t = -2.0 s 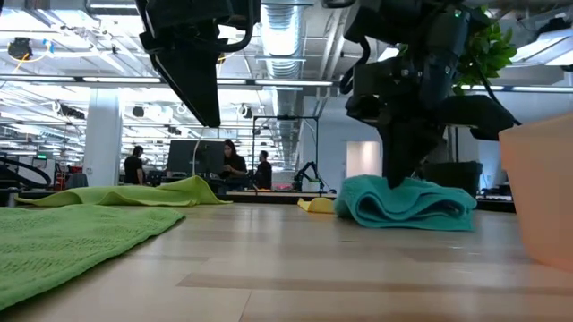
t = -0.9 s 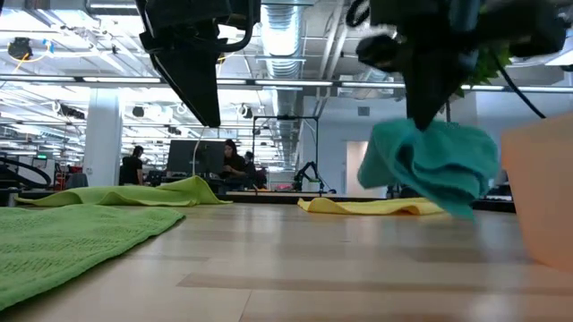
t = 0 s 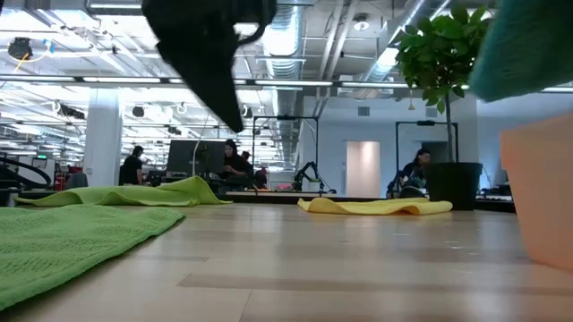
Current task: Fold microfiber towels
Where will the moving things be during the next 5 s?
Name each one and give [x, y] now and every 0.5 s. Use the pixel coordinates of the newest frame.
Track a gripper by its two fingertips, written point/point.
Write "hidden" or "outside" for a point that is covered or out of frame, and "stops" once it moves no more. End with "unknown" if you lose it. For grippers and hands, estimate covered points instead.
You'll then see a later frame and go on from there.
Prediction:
robot's left gripper: [242, 130]/[244, 130] [282, 109]/[282, 102] [281, 110]/[282, 103] [281, 111]/[281, 103] [281, 111]/[280, 103] [278, 113]/[277, 106] [274, 115]/[273, 109] [255, 125]/[258, 129] [281, 141]/[284, 146] [319, 181]/[322, 188] [319, 206]/[322, 211]
robot's right gripper: outside outside outside outside outside outside outside [514, 32]/[476, 45] [448, 71]/[436, 72] [459, 50]/[447, 54] [461, 53]/[449, 56]

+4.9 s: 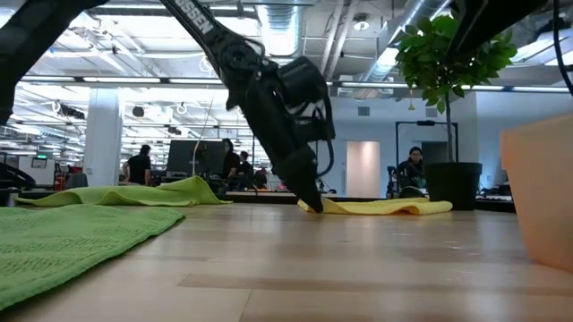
yellow microfiber towel: [375, 207] [375, 207] [358, 193] [348, 183] [346, 179] [342, 175] [341, 173] [340, 170] [340, 166] [333, 164] [330, 165]
robot's left gripper: [319, 207]/[321, 211] [316, 210]/[317, 212] [306, 187]/[306, 187] [316, 140]/[316, 140] [338, 114]/[338, 114] [312, 117]/[312, 117] [309, 112]/[309, 112] [316, 106]/[316, 106] [314, 89]/[314, 89] [307, 85]/[307, 85] [303, 89]/[303, 89]
robot's right gripper: [461, 53]/[449, 56] [460, 53]/[448, 56] [449, 104]/[434, 101] [411, 148]/[405, 140] [385, 173]/[384, 163] [392, 191]/[391, 179] [408, 197]/[409, 185] [392, 186]/[398, 176] [396, 190]/[402, 180] [398, 184]/[405, 173] [406, 189]/[410, 177]

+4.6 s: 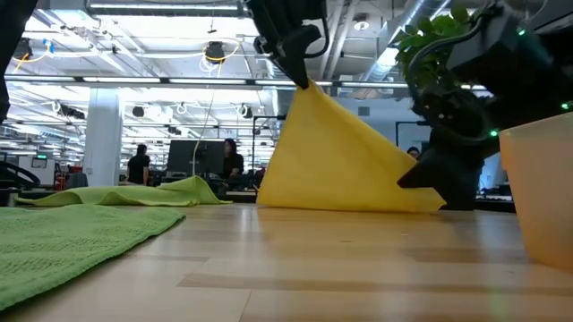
yellow microfiber towel: [331, 164] [330, 165] [328, 167] [326, 168] [324, 169] [323, 171] [331, 174] [340, 179] [348, 187] [352, 193] [351, 193]
robot's left gripper: [305, 86]/[305, 86] [302, 89]/[302, 89] [306, 87]/[306, 87] [308, 88]/[308, 88] [308, 88]/[308, 88] [303, 91]/[303, 91] [272, 103]/[272, 103] [233, 142]/[233, 142] [247, 159]/[247, 159] [255, 175]/[255, 175] [254, 172]/[254, 172]
robot's right gripper: [399, 184]/[406, 173] [412, 196]/[413, 183] [420, 215]/[415, 199] [394, 218]/[390, 204] [386, 224]/[381, 212] [388, 219]/[388, 218] [404, 167]/[404, 167] [437, 136]/[437, 136] [447, 142]/[447, 142] [431, 169]/[431, 169] [424, 174]/[424, 174]

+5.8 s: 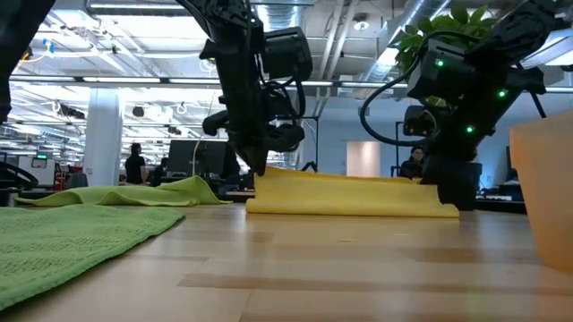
yellow microfiber towel: [348, 196] [350, 202] [352, 207] [352, 207] [352, 207] [352, 207] [352, 207] [353, 206] [361, 197] [338, 198] [316, 200]
robot's left gripper: [259, 173]/[260, 173] [252, 172]/[263, 176] [260, 180]/[259, 187] [269, 204]/[267, 211] [265, 211]/[266, 218] [267, 206]/[269, 214] [267, 208]/[268, 216] [270, 207]/[270, 207] [316, 173]/[316, 173] [279, 176]/[279, 176] [233, 176]/[233, 176]
robot's right gripper: [424, 185]/[425, 182] [423, 189]/[426, 177] [409, 140]/[411, 137] [421, 118]/[417, 119] [421, 118]/[417, 119] [421, 117]/[417, 119] [421, 117]/[417, 119] [426, 122]/[422, 123] [435, 130]/[430, 129] [433, 151]/[434, 147] [429, 148]/[430, 144]

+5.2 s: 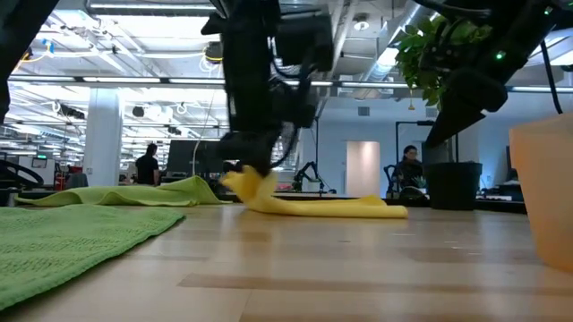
yellow microfiber towel: [307, 200] [314, 200] [322, 200] [331, 200] [349, 195] [366, 191] [372, 193] [387, 190] [391, 189] [395, 188] [409, 199]
robot's left gripper: [268, 177]/[268, 177] [314, 168]/[314, 168] [260, 181]/[260, 181] [256, 180]/[256, 180] [319, 167]/[319, 167] [361, 149]/[361, 149] [360, 151]/[360, 151] [376, 139]/[376, 139] [379, 137]/[381, 139] [387, 124]/[393, 128] [392, 165]/[396, 176]
robot's right gripper: [428, 146]/[429, 143] [431, 145]/[430, 142] [424, 176]/[423, 172] [413, 218]/[411, 208] [410, 222]/[408, 211] [411, 222]/[409, 212] [410, 191]/[407, 185] [427, 141]/[421, 144] [431, 128]/[423, 133] stops

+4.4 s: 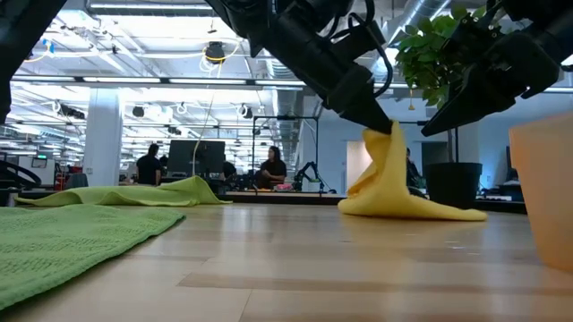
yellow microfiber towel: [395, 188] [407, 198] [416, 202] [413, 202] [410, 202] [408, 203] stops
robot's left gripper: [386, 125]/[392, 130] [392, 154]/[398, 163] [381, 153]/[386, 164] [351, 175]/[353, 184] [353, 176]/[354, 185] [371, 172]/[375, 178] [369, 207]/[377, 214] [368, 208]/[376, 215] [363, 211]/[370, 218] [368, 207]/[369, 216] [378, 196]/[375, 207]
robot's right gripper: [431, 128]/[423, 133] [432, 127]/[422, 133] [440, 135]/[428, 141] [448, 201]/[436, 199] [425, 185]/[420, 184] [417, 159]/[411, 161] [421, 180]/[415, 176] [421, 206]/[418, 197] [417, 186]/[421, 178] [417, 133]/[418, 133] [421, 136]/[421, 136]

